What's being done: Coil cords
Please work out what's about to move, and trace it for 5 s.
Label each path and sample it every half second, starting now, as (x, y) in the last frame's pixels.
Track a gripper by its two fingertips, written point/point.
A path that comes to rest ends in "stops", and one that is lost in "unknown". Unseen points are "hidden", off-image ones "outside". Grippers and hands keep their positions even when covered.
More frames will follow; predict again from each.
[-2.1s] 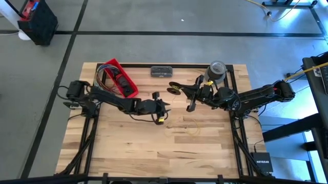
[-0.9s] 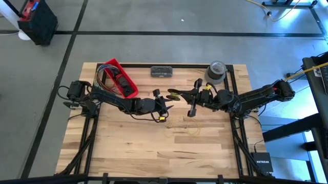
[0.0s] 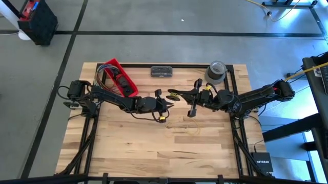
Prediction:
black spool with yellow winding: (174, 95) (173, 98) (168, 103) (164, 102) (161, 97) (157, 93) (153, 96) (152, 96) (153, 96) (157, 91) (168, 84)
thin yellow cord: (183, 125) (180, 121) (173, 116) (170, 113) (169, 113) (170, 113) (171, 113) (171, 113) stops
robot's left gripper: (174, 104)/(174, 105) (160, 99)/(160, 99) (152, 100)/(152, 100) (143, 94)/(143, 94) (146, 100)/(146, 100) (155, 104)/(155, 105) (160, 102)/(160, 102) (160, 102)/(160, 102) (161, 103)/(161, 103) (160, 100)/(160, 100) (159, 100)/(159, 100)
robot's right gripper: (178, 92)/(178, 92) (177, 96)/(177, 95) (170, 101)/(170, 101) (168, 101)/(168, 101) (164, 94)/(164, 94) (158, 92)/(159, 92) (155, 93)/(155, 93) (155, 92)/(155, 92) (154, 95)/(154, 94) (159, 88)/(159, 88) (173, 79)/(173, 79)

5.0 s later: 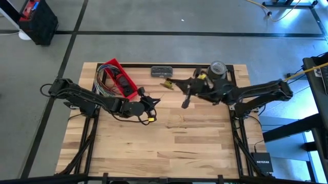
black spool with yellow winding: (168, 84) (169, 88) (167, 101) (167, 101) (164, 95) (161, 94) (159, 95) (158, 93) (161, 91) (161, 95) (161, 94)
robot's left gripper: (159, 100)/(159, 100) (158, 101)/(158, 101) (145, 98)/(145, 98) (139, 92)/(139, 92) (146, 103)/(146, 103) (158, 105)/(158, 105) (163, 112)/(163, 112) (161, 111)/(161, 112) (160, 109)/(160, 109) (164, 112)/(164, 112) (156, 111)/(156, 112)
robot's right gripper: (173, 79)/(173, 79) (172, 85)/(172, 85) (168, 98)/(168, 98) (166, 102)/(166, 102) (166, 91)/(166, 91) (162, 91)/(163, 90) (161, 93)/(161, 93) (159, 89)/(159, 89) (166, 86)/(167, 85) (160, 95)/(160, 95) (163, 92)/(163, 92)

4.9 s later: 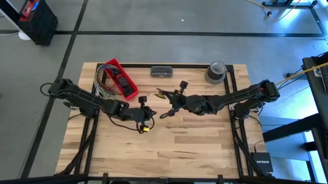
black spool with yellow winding: (161, 94) (161, 96) (160, 101) (159, 106) (160, 105) (161, 103) (161, 104) (161, 104) (161, 104) (162, 103) (162, 101)
thin yellow cord: (168, 113) (168, 113) (168, 115) (168, 116) (169, 116) (169, 117) (170, 118) (170, 118) (169, 117) (165, 113) (161, 109)
robot's left gripper: (156, 112)/(156, 113) (145, 108)/(145, 112) (155, 105)/(156, 110) (164, 113)/(164, 117) (165, 112)/(165, 116) (164, 113)/(164, 117) (166, 116)/(166, 120) (171, 121)/(171, 125) (171, 118)/(171, 119) (152, 102)/(152, 102) (149, 104)/(149, 104)
robot's right gripper: (163, 92)/(163, 91) (163, 94)/(163, 93) (159, 99)/(159, 99) (159, 103)/(159, 103) (161, 102)/(161, 101) (164, 101)/(164, 101) stops

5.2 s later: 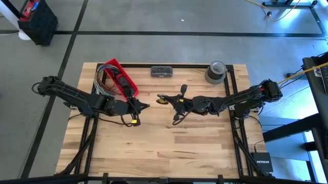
black spool with yellow winding: (162, 100) (158, 99) (154, 98) (152, 97) (163, 86) (181, 72) (177, 79) (174, 87) (164, 99) (156, 105) (156, 106)
thin yellow cord: (159, 108) (161, 108) (162, 108) (163, 108) (165, 103) (169, 96) (172, 98) (175, 100) (171, 106) (166, 111) (166, 111)
robot's left gripper: (149, 106)/(149, 106) (159, 110)/(159, 110) (162, 107)/(162, 107) (161, 105)/(162, 105) (161, 105)/(161, 105) (157, 104)/(157, 104) (152, 104)/(152, 105) (157, 104)/(158, 109) (164, 108)/(164, 113) (169, 110)/(170, 115) (175, 112)/(175, 117)
robot's right gripper: (164, 98)/(164, 97) (158, 99)/(158, 99) (154, 97)/(154, 97) (155, 95)/(155, 94) (167, 84)/(167, 84) (188, 69)/(188, 69) (186, 69)/(186, 69) (178, 82)/(178, 82) (167, 96)/(167, 95) (159, 101)/(159, 101) (159, 102)/(159, 102)

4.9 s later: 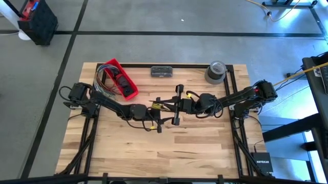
black spool with yellow winding: (156, 106) (156, 106) (158, 106) (160, 105) (157, 103) (154, 99) (153, 94) (159, 87) (166, 81) (165, 94) (155, 103)
thin yellow cord: (166, 111) (166, 111) (159, 110) (153, 109) (156, 108) (158, 106) (158, 103) (161, 99) (164, 96) (173, 102) (162, 108)
robot's left gripper: (175, 112)/(175, 117) (174, 112)/(174, 112) (152, 105)/(152, 105) (145, 107)/(145, 107) (153, 111)/(153, 111) (161, 106)/(161, 106) (161, 103)/(161, 103) (162, 103)/(162, 103) (160, 105)/(160, 105) (159, 107)/(159, 107) (167, 113)/(167, 114)
robot's right gripper: (159, 102)/(159, 102) (159, 102)/(159, 102) (163, 105)/(163, 105) (162, 103)/(162, 103) (159, 97)/(159, 97) (154, 98)/(154, 98) (153, 93)/(153, 93) (157, 87)/(157, 87) (169, 77)/(170, 77) (167, 91)/(167, 91) (157, 99)/(157, 99)

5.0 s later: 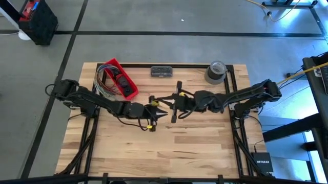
thin yellow cord: (162, 108) (162, 109) (161, 109) (160, 109) (158, 108) (155, 107) (155, 107) (158, 107) stops
robot's left gripper: (167, 113)/(167, 114) (171, 111)/(171, 117) (173, 115)/(173, 115) (163, 108)/(163, 108) (150, 102)/(150, 102) (147, 106)/(147, 106) (154, 109)/(154, 109) (161, 109)/(161, 109) (162, 109)/(162, 111) stops

